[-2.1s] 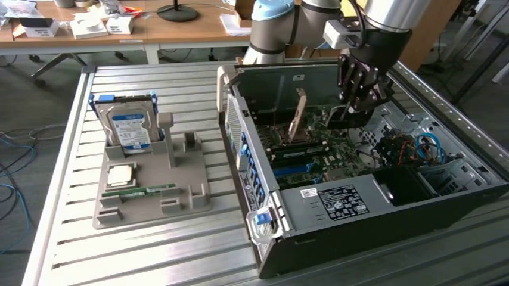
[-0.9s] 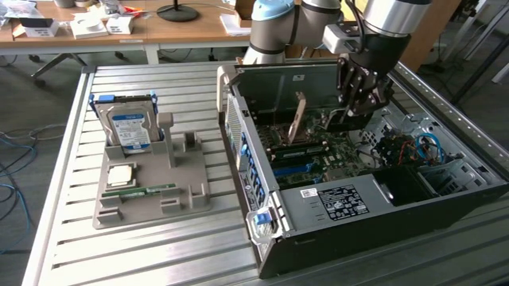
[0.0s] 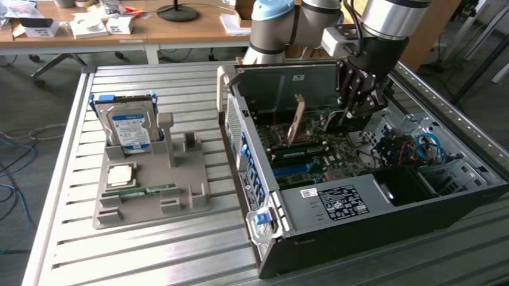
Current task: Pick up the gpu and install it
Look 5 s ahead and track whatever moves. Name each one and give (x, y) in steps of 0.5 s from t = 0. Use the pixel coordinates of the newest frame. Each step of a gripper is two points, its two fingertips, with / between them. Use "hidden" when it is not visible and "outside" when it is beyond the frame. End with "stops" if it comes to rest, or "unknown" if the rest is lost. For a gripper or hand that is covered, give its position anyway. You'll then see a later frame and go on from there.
graphics card with metal bracket: (328, 120) (327, 121) (326, 122) (325, 123) (324, 124) (323, 124) (323, 124) (322, 125) stops

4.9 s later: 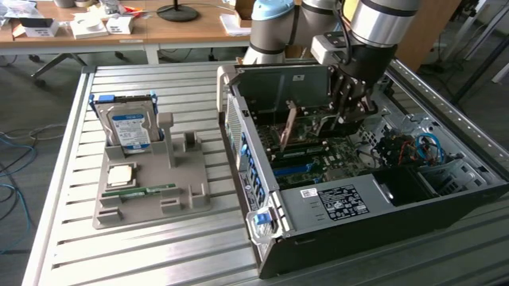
graphics card with metal bracket: (320, 126) (318, 128) (316, 129) (315, 131) (313, 132) (311, 134) (310, 135) (309, 137) (307, 138) (305, 140) (304, 141)
gripper: (333, 121)/(336, 127) (330, 122)/(333, 128) (329, 122)/(332, 128) (327, 125)/(330, 131) (325, 127)/(329, 133) (324, 128)/(328, 134) (323, 131)/(326, 137) (322, 132)/(326, 138) (320, 133)/(323, 139) (318, 135)/(322, 141) (317, 136)/(321, 142)

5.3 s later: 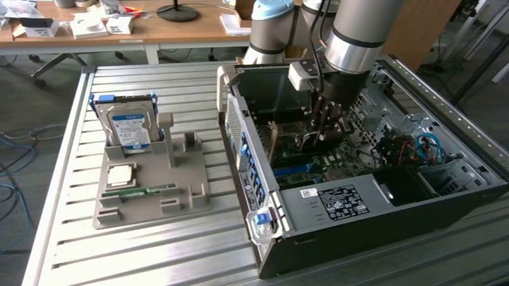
graphics card with metal bracket: (303, 141) (301, 143) (300, 144) (299, 145) (298, 146) (298, 146) stops
gripper: (315, 137)/(318, 143) (313, 138)/(317, 144) (312, 139)/(316, 145) (311, 140)/(314, 146) (311, 141)/(314, 147) (310, 141)/(313, 147) stops

